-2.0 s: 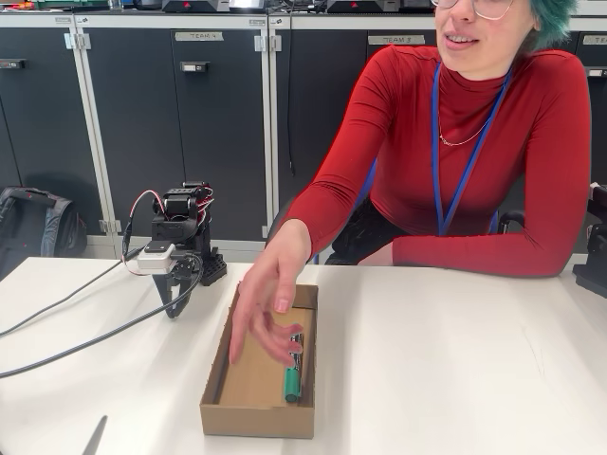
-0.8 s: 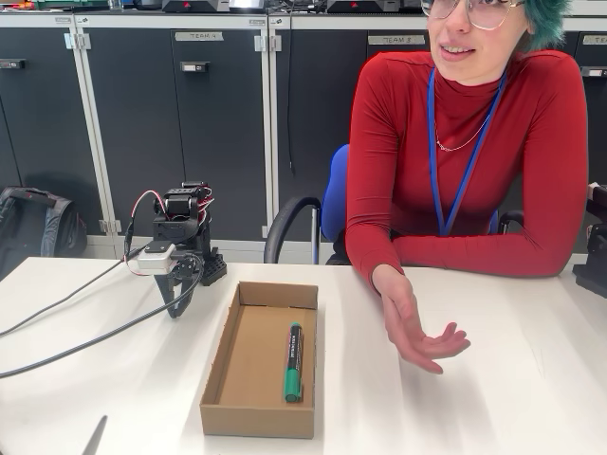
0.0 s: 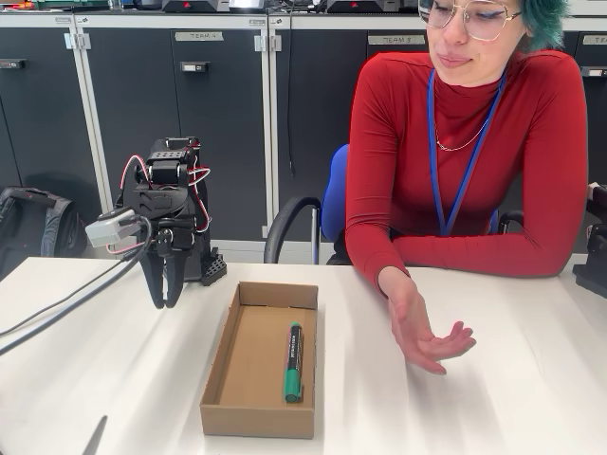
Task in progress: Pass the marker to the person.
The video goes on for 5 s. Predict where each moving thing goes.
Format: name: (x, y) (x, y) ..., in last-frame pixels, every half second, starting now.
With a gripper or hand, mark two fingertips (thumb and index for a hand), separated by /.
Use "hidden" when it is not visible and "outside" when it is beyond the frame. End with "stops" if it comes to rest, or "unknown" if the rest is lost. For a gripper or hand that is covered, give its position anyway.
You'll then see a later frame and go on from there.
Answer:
green-capped marker: (294, 362) (294, 362) (294, 362) (294, 362) (294, 362) (294, 362) (294, 362) (291, 362) (285, 363) (286, 354) (282, 337)
person's hand: (399, 317)/(446, 373) (399, 324)/(450, 376) (400, 324)/(453, 374) (405, 328)/(459, 372) (398, 319)/(456, 369) (398, 321)/(455, 369) (396, 321)/(453, 370) (391, 323)/(449, 371) (390, 325)/(447, 373) (385, 325)/(442, 373) (380, 325)/(437, 373)
gripper: (171, 306)/(179, 306) (210, 370)/(219, 370) (303, 317)/(313, 315) (298, 324)/(309, 323) (286, 330)/(302, 328) (277, 340)/(294, 337) (292, 342)/(310, 340) (293, 348)/(309, 346) (297, 349)/(306, 348) (296, 349)/(305, 348) (298, 329)/(307, 327)

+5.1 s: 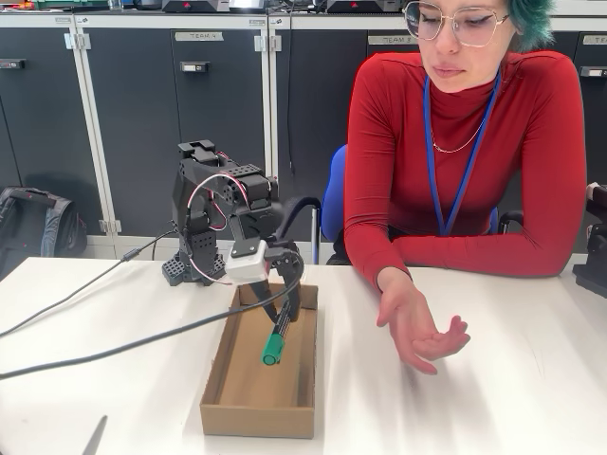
green-capped marker: (280, 332) (284, 311) (325, 291) (384, 275) (423, 261) (432, 253) (440, 245) (451, 227) (451, 227) (453, 268) (470, 283)
person's hand: (379, 325)/(436, 373) (366, 327)/(424, 373) (363, 325)/(420, 366) (364, 321)/(420, 356) (366, 315)/(422, 346) (371, 306)/(426, 336) (377, 297)/(431, 326) (386, 288)/(444, 313) (387, 288)/(449, 309) (397, 282)/(455, 305) (471, 277)/(493, 300)
gripper: (297, 325)/(306, 323) (302, 308)/(311, 303) (341, 310)/(350, 303) (413, 271)/(420, 263) (421, 266)/(427, 258) (421, 265)/(427, 257) (432, 248)/(437, 241) (437, 229)/(441, 221) (437, 228)/(440, 220) (436, 231)/(445, 211) (436, 233)/(445, 212)

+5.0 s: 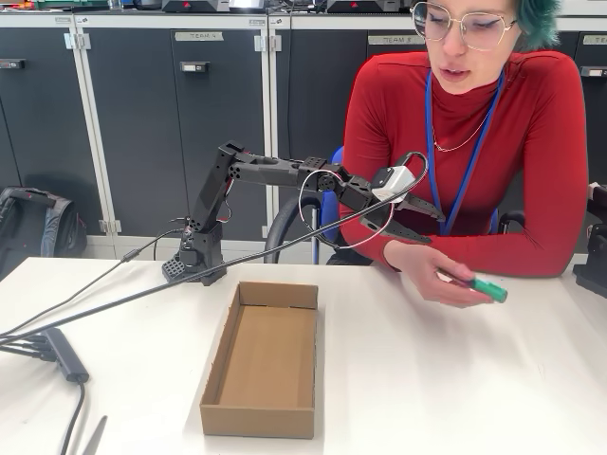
green-capped marker: (470, 283) (296, 275) (271, 368) stops
person's hand: (471, 277)/(493, 300) (299, 271)/(275, 282) (290, 345)/(265, 366) (417, 269)/(413, 278) (567, 287)/(567, 304) (575, 307)/(572, 324) stops
gripper: (436, 233)/(445, 212) (433, 233)/(442, 213) (432, 233)/(441, 214) (429, 238)/(438, 218) (424, 248)/(435, 229) (414, 261)/(427, 242) (409, 263)/(423, 244) stops

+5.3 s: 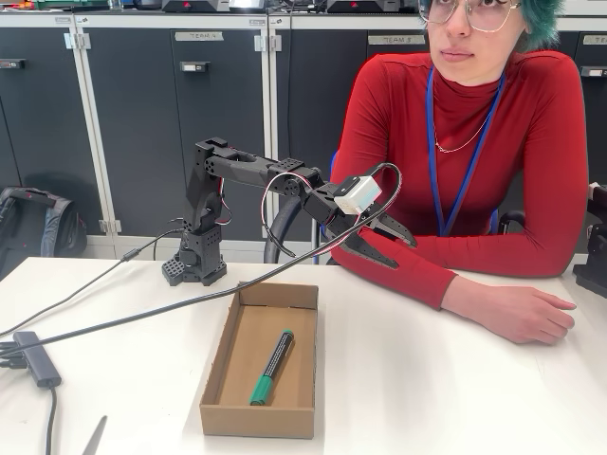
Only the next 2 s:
gripper: (407, 262)/(421, 243) (407, 262)/(421, 243) (364, 280)/(384, 262) (278, 292)/(305, 278) (286, 290)/(314, 275)

